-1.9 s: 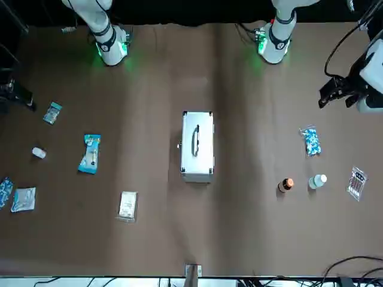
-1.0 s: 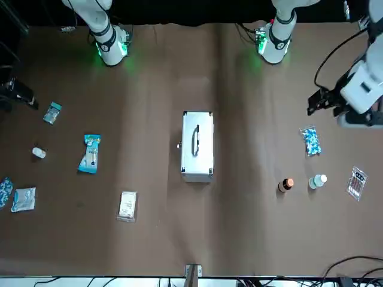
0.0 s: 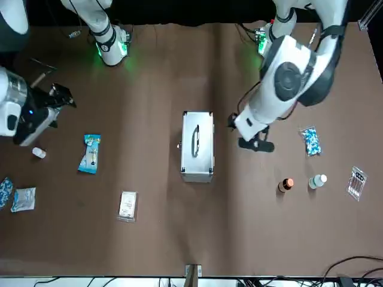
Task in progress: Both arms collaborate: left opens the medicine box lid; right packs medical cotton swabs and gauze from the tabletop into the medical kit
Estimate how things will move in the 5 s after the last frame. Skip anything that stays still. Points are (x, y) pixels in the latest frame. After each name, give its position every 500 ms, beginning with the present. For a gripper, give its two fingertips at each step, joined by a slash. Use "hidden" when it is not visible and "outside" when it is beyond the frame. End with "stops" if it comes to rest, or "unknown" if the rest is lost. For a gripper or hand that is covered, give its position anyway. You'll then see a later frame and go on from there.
silver medicine box lid with handle: (198, 142) (198, 142) (198, 142) (198, 142) (198, 142) (198, 142) (198, 142) (198, 142) (199, 142) (204, 139) (210, 138)
left gripper: (76, 107)/(57, 127) (102, 111)/(90, 133) (128, 114)/(123, 140) (152, 118)/(152, 145) (166, 125)/(168, 150) (176, 130)/(177, 153) (180, 133)/(180, 153) (181, 135)/(181, 151) (182, 139)/(182, 148) stops
right gripper: (230, 130)/(249, 133) (215, 132)/(233, 135) (199, 135)/(216, 137) (189, 137)/(205, 139) (189, 138)/(205, 140) (192, 139)/(201, 140) (194, 139)/(199, 140) (194, 139)/(199, 140) (197, 138)/(201, 138) (205, 134)/(209, 136) (214, 132)/(218, 134)

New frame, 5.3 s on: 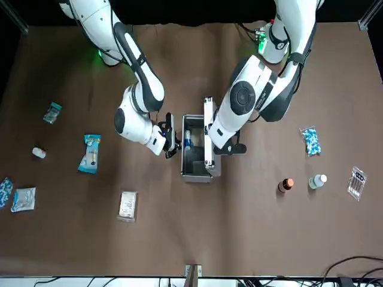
silver medicine box lid with handle: (212, 137) (216, 136) (221, 136) stops
left gripper: (181, 142)/(181, 147) (181, 142)/(181, 147) (181, 142)/(181, 147) (181, 142)/(181, 147) (181, 140)/(181, 148) (178, 135)/(179, 152) (162, 134)/(164, 160) (134, 138)/(133, 168) (112, 139)/(106, 169) (101, 139)/(87, 166) (92, 135)/(72, 157)
right gripper: (218, 132)/(221, 134) (223, 133)/(226, 136) (231, 139)/(232, 144) (238, 143)/(242, 150) (261, 142)/(277, 145) (293, 127)/(317, 127) (312, 116)/(339, 117) (320, 119)/(347, 119) (322, 121)/(349, 121) (317, 124)/(345, 125) (317, 124)/(345, 124)

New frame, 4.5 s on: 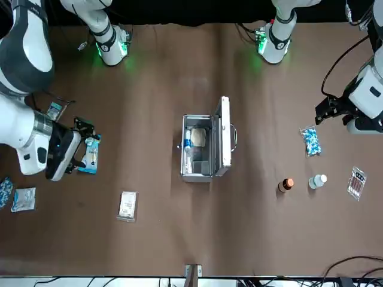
left gripper: (100, 139)/(86, 166) (91, 135)/(72, 156) (71, 111)/(47, 125) (52, 88)/(24, 94) (56, 88)/(29, 91) (60, 108)/(36, 108) (66, 130)/(43, 128) (80, 146)/(59, 143) (91, 152)/(72, 150) (96, 154)/(78, 152) (94, 153)/(81, 152)

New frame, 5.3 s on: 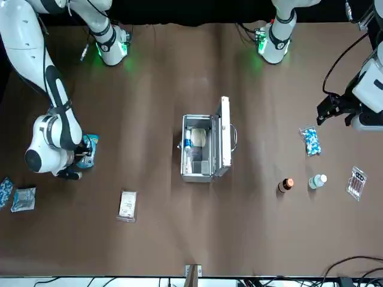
blue cotton swab packet: (87, 152) (97, 154) (126, 150) (160, 144) (194, 138) (198, 145) (200, 148) stops
left gripper: (90, 152)/(84, 152) (99, 154)/(93, 154) (128, 149)/(123, 149) (163, 143)/(157, 142) (197, 136)/(192, 135) (197, 143)/(185, 139) (180, 162)/(162, 157) (151, 183)/(132, 181) (137, 193)/(120, 192) (135, 197)/(121, 197) (133, 202)/(123, 201)

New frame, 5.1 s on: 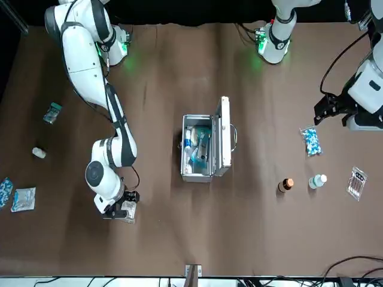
white gauze packet: (127, 208) (145, 193) (162, 179) (179, 164) (196, 147) (203, 153) stops
left gripper: (133, 203)/(123, 202) (150, 186)/(141, 186) (167, 170)/(158, 169) (184, 154)/(175, 153) (201, 138)/(190, 137) (201, 140)/(182, 138) (160, 149)/(138, 150) (124, 143)/(101, 143) (89, 136)/(65, 134) (69, 128)/(45, 127) (66, 123)/(40, 125)

